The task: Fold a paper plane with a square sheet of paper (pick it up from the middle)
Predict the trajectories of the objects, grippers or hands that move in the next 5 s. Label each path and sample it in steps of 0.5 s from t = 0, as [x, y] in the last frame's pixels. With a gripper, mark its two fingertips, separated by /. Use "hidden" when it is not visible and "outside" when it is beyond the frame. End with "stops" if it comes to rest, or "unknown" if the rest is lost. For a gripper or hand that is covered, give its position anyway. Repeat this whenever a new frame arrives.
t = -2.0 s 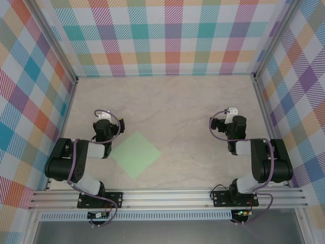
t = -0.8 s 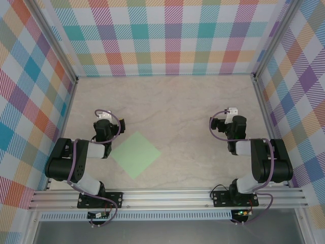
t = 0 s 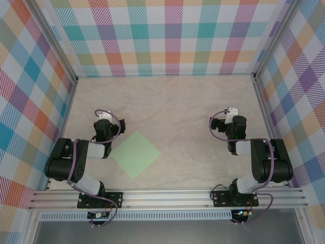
light green square paper: [136, 155] [136, 155] [136, 155] [136, 155] [136, 155] [136, 155] [136, 155] [136, 155] [150, 152] [165, 150] [171, 150]
robot's left gripper: [103, 121]/[120, 120] [103, 121]/[120, 120] [96, 113]/[114, 110] [97, 118]/[114, 114] [99, 122]/[116, 115] [99, 126]/[114, 117] [98, 130]/[111, 120] [98, 143]/[112, 133] [101, 147]/[114, 137] [109, 149]/[122, 139] [115, 148]/[126, 138]
robot's right gripper: [213, 117]/[230, 117] [213, 117]/[230, 117] [214, 112]/[230, 112] [206, 110]/[219, 114] [177, 128]/[189, 130] [170, 133]/[186, 133] [154, 136]/[168, 137] [135, 141]/[147, 141] [133, 146]/[146, 146] [166, 141]/[180, 145] [158, 144]/[170, 146]

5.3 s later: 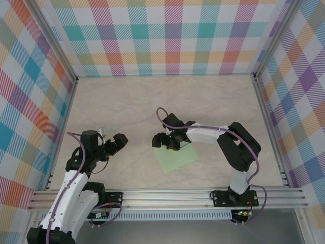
robot's left gripper: [115, 149]/[126, 139] [115, 150]/[126, 140] [117, 150]/[129, 140] [125, 149]/[138, 141] stops
robot's right gripper: [154, 146]/[166, 148] [154, 137]/[167, 142] [159, 132]/[172, 137] [169, 142]/[183, 144] [168, 141]/[185, 142] [165, 139]/[182, 140] [164, 143]/[181, 143] [166, 143]/[179, 143] [163, 143]/[180, 143] [163, 145]/[181, 145] [166, 144]/[178, 145]

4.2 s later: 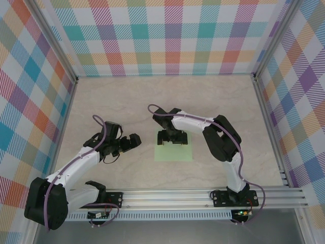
robot's left gripper: [124, 149]/[139, 142] [124, 149]/[139, 142] [124, 149]/[139, 142] [124, 149]/[139, 142] [124, 149]/[139, 142] [124, 149]/[139, 142] [124, 149]/[139, 143] [127, 148]/[142, 142] [127, 148]/[142, 142] [136, 146]/[147, 140] [147, 144]/[157, 140]
robot's right gripper: [164, 144]/[181, 143] [165, 145]/[180, 145] [166, 144]/[177, 145] [165, 144]/[181, 143] [163, 143]/[180, 143] [165, 143]/[178, 143] [162, 142]/[179, 142] [163, 145]/[179, 145] [167, 145]/[177, 145] [171, 143]/[186, 145] [170, 146]/[186, 148]

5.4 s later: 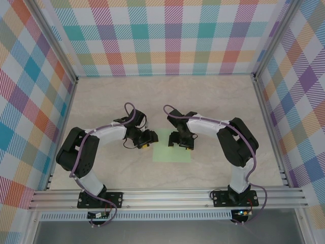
light green square paper: [172, 145] [169, 145] [169, 145] [169, 145] [169, 145] [169, 145] [170, 145] [170, 143] [167, 138] [170, 140] [174, 143]
robot's left gripper: [149, 145]/[157, 142] [148, 145]/[155, 142] [131, 141]/[138, 137] [128, 139]/[136, 134] [128, 143]/[136, 139] [128, 144]/[136, 140] [129, 144]/[137, 139] [129, 143]/[137, 138] [129, 142]/[137, 138] [138, 141]/[147, 136] [145, 141]/[155, 136]
robot's right gripper: [172, 147]/[185, 149] [165, 144]/[181, 146] [160, 144]/[177, 145] [162, 146]/[175, 147] [164, 145]/[172, 146] [164, 145]/[180, 145] [166, 147]/[178, 148] [168, 146]/[175, 146] [164, 136]/[169, 136] [172, 142]/[179, 145] [177, 140]/[189, 144]

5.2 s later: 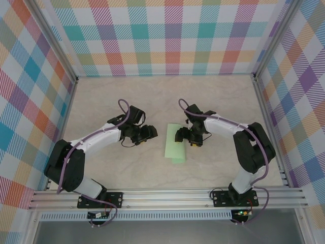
light green square paper: [176, 143] [176, 145] [172, 140] [168, 136] [171, 139] [174, 140] stops
robot's left gripper: [147, 140]/[156, 136] [148, 140]/[157, 136] [147, 139]/[156, 135] [141, 135]/[151, 131] [145, 137]/[154, 133] [151, 139]/[160, 135] stops
robot's right gripper: [178, 142]/[190, 145] [176, 144]/[185, 146] [174, 141]/[180, 143] [167, 130]/[172, 133] [174, 139]/[182, 143] [177, 139]/[188, 143] stops

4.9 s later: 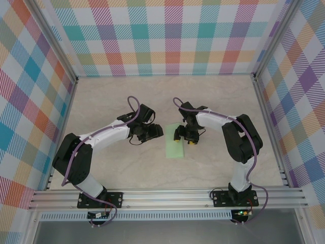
robot's left gripper: [152, 138]/[161, 135] [149, 135]/[158, 132] [147, 135]/[156, 131] [150, 135]/[157, 132] [165, 137]/[165, 137] [169, 138]/[169, 138] stops
robot's right gripper: [177, 141]/[188, 143] [177, 141]/[188, 143] [177, 141]/[188, 144] [177, 141]/[188, 144] [177, 141]/[188, 144] [177, 141]/[188, 144] [176, 140]/[188, 143] [176, 131]/[179, 132] [177, 137]/[177, 137] [181, 144]/[181, 144] [180, 143]/[180, 143]

